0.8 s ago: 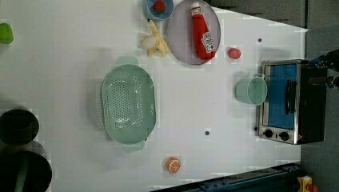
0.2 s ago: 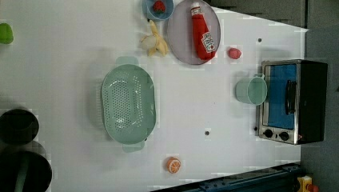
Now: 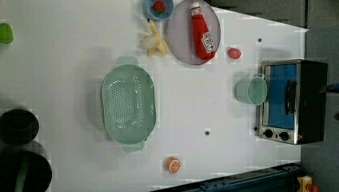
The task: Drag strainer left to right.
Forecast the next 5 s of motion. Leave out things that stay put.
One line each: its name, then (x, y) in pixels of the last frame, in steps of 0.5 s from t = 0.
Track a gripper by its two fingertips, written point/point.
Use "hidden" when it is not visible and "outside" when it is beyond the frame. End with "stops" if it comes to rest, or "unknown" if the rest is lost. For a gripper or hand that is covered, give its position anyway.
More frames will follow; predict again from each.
green oval strainer: (129, 104) (129, 104) (129, 104) (130, 104) (131, 103) (136, 102) (147, 101) (162, 100) (180, 99) (198, 100) (215, 100)
black robot gripper: (320, 91)/(334, 117) (217, 105)/(237, 134) (167, 97)/(177, 128) (147, 94)/(153, 123) (138, 93)/(141, 118) (140, 92)/(142, 116) (152, 92)/(154, 116) (166, 91)/(168, 114) (184, 89)/(186, 112) (201, 89)/(204, 111) (216, 90)/(220, 111)

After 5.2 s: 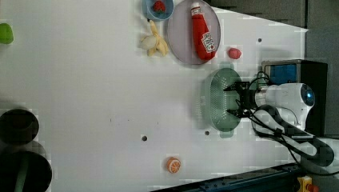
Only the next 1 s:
black robot gripper: (223, 90)/(227, 111) (223, 93)/(228, 113) (233, 83)/(242, 103)

